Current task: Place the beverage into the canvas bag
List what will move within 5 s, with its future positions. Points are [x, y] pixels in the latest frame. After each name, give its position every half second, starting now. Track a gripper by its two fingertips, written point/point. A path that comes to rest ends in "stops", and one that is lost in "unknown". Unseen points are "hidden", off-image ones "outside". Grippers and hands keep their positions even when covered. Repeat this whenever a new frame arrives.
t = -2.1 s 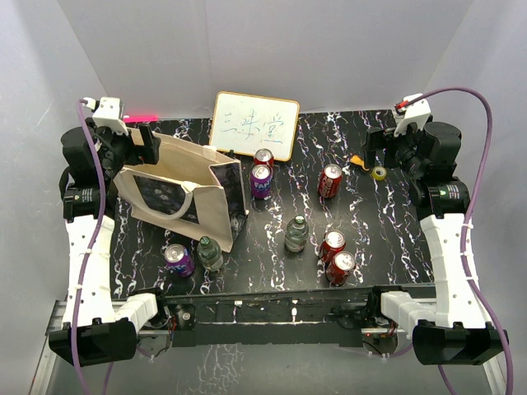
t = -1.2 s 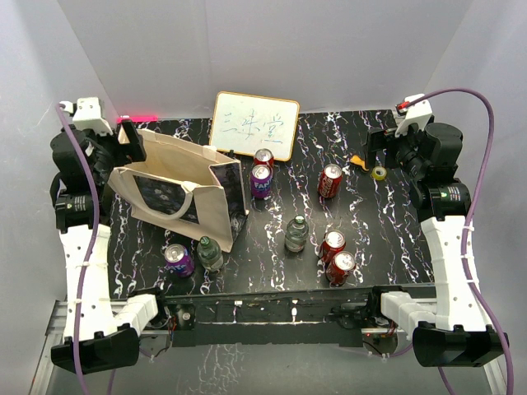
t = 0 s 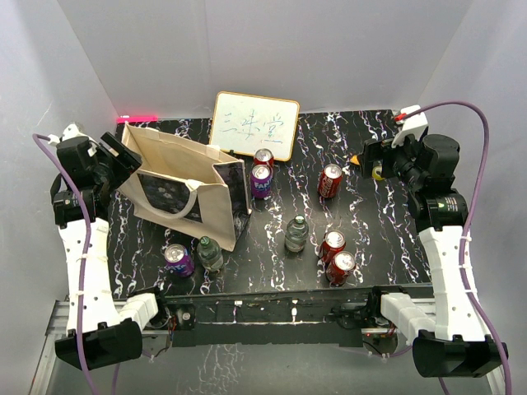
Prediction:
beige canvas bag: [187, 188] [190, 182] [195, 175] [206, 177] [212, 181] [210, 179] [210, 179] [210, 179] [210, 179] [210, 179] [207, 176]
purple soda can: [179, 260] [179, 260] [179, 260] [179, 260] [179, 260] [179, 260] [179, 260] [179, 260] [179, 260] [179, 260] [166, 245]
clear glass bottle with green cap: [210, 254] [210, 255] [211, 256] [210, 263] stops
robot's left gripper: [121, 171]/[138, 155] [132, 162]/[135, 160] [144, 141]/[147, 141] [171, 148]/[173, 147] [163, 143]/[175, 141] [137, 152]/[167, 163] [157, 234]/[176, 257] [163, 248]/[176, 272] [178, 247]/[185, 269] [174, 249]/[180, 263] [156, 229]/[168, 245]
robot's right gripper: [359, 155]/[394, 146] [357, 157]/[390, 147] [336, 170]/[362, 155] [310, 183]/[329, 162] [296, 195]/[313, 174] [300, 195]/[319, 173] [302, 194]/[321, 172] stops

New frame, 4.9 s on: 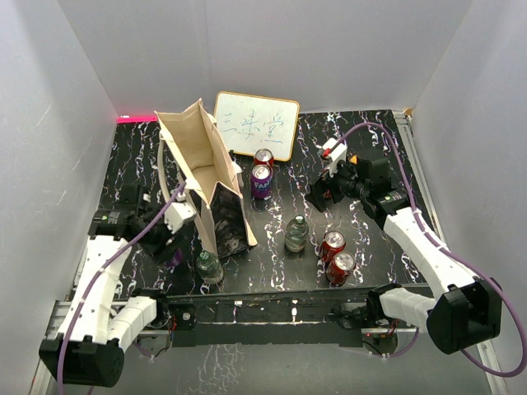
beige canvas bag: [207, 176] [207, 176] [207, 176] [207, 176] [208, 176] [214, 178] [219, 179] stops
purple soda can: [168, 251] [162, 196] [173, 143] [194, 137] [197, 149] [197, 152] [196, 156] [199, 161] [202, 165] [209, 172] [210, 177]
robot's left gripper: [161, 240]/[172, 256] [140, 178]/[159, 195] [160, 120]/[179, 130] [186, 135]/[203, 144] [186, 138]/[202, 147] [194, 143]/[208, 153] [185, 146]/[196, 159] [176, 160]/[186, 174] [204, 157]/[213, 170] [200, 163]/[206, 178] [197, 169]/[203, 183]
robot's right gripper: [305, 195]/[325, 175] [284, 180]/[299, 155] [269, 187]/[281, 160] [252, 167]/[266, 143] [212, 151]/[224, 140] [226, 146]/[228, 144] [238, 141]/[239, 140] [245, 142]/[246, 141] stops

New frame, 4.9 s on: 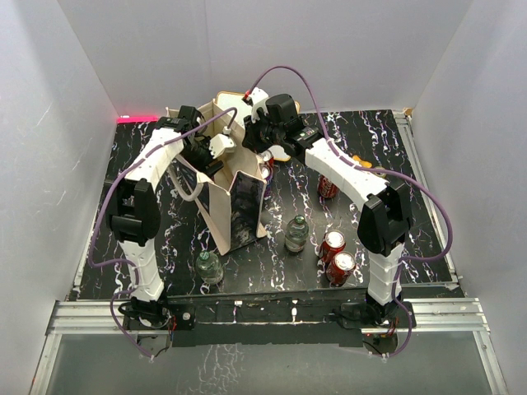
purple soda can: [210, 177] hidden [203, 182] [203, 182] [203, 183] [205, 186] [206, 187] [206, 187] hidden hidden hidden
robot's left gripper: [200, 170]/[207, 184] [190, 169]/[194, 184] [184, 167]/[191, 182] [183, 166]/[193, 180] [184, 168]/[195, 181] [185, 172]/[203, 187] [185, 154]/[205, 170] [188, 147]/[207, 164] [194, 105]/[216, 124] [191, 133]/[207, 164] [189, 194]/[194, 229]
robot's right gripper: [244, 143]/[246, 142] [247, 142]/[248, 141] [246, 145]/[248, 144] [246, 147]/[248, 145] [245, 147]/[247, 146] [242, 148]/[244, 147] [240, 147]/[241, 146] [239, 147]/[240, 146] [236, 146]/[240, 143] [227, 149]/[245, 135] [232, 147]/[253, 132]

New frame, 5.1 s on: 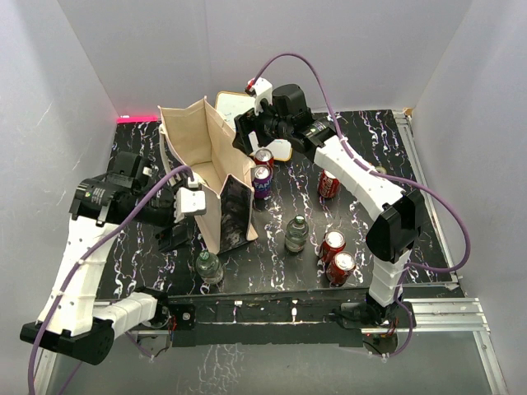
clear glass bottle with green cap: [209, 267] [209, 267] [209, 267] [209, 267] [209, 267] [209, 266] [209, 267] [209, 267] [209, 267] [197, 256] [180, 242]
robot's left gripper: [192, 214]/[194, 245] [195, 235]/[194, 262] [207, 244]/[206, 267] [209, 249]/[209, 265] [206, 251]/[206, 266] [207, 252]/[208, 260] [207, 251]/[208, 263] [208, 252]/[209, 265] [208, 253]/[209, 265] [204, 248]/[205, 256] [178, 225]/[183, 232]
robot's right gripper: [234, 143]/[255, 129] [237, 149]/[258, 135] [236, 150]/[258, 135] [236, 150]/[257, 135] [236, 152]/[257, 138] [236, 153]/[257, 138] [236, 155]/[258, 140] stops

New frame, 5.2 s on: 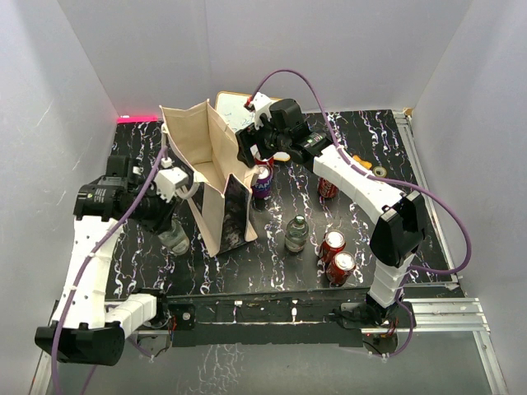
clear glass bottle with green cap: [171, 235] [142, 214] [122, 156] [137, 118] [162, 103] [194, 118] [205, 142] [203, 162] [193, 183] [195, 190] [203, 178]
robot's left gripper: [165, 221]/[171, 227] [118, 187]/[127, 186] [97, 123]/[107, 121] [117, 86]/[126, 86] [156, 72]/[164, 74] [196, 96]/[203, 99] [206, 122]/[211, 126] [202, 141]/[207, 146] [184, 179]/[189, 185] [190, 186]/[195, 191] [200, 162]/[206, 165]
robot's right gripper: [238, 157]/[259, 142] [235, 159]/[256, 143] [232, 159]/[252, 143] [229, 164]/[249, 149] [226, 168]/[246, 151] [227, 167]/[247, 149] [231, 160]/[248, 144] [240, 153]/[254, 139] [247, 161]/[254, 153] [243, 168]/[247, 161] [241, 169]/[244, 163]

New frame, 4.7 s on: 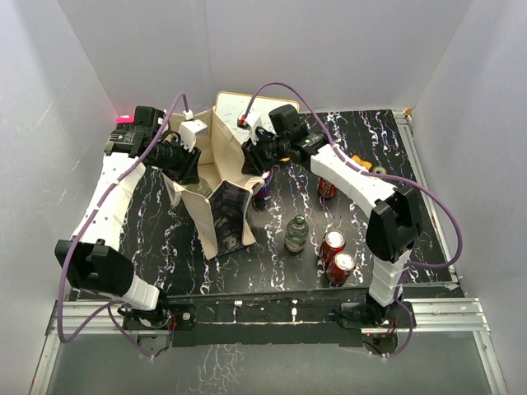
clear glass bottle with green cap: [198, 189] [206, 170] [206, 161] [207, 163] [206, 160] stops
robot's left gripper: [194, 176]/[199, 181] [200, 152]/[207, 155] [200, 139]/[207, 142] [204, 148]/[210, 152] [201, 140]/[207, 143] [200, 142]/[207, 146] [202, 143]/[208, 146] [199, 141]/[216, 152] [196, 125]/[218, 139] [195, 111]/[218, 125] [209, 95]/[232, 111]
robot's right gripper: [242, 171]/[246, 165] [240, 165]/[243, 160] [237, 154]/[239, 152] [236, 151]/[237, 149] [236, 151]/[237, 149] [236, 151]/[237, 149] [236, 151]/[237, 149] [237, 152]/[238, 150] [235, 155]/[241, 147] [230, 150]/[241, 136] [253, 132]/[271, 116]

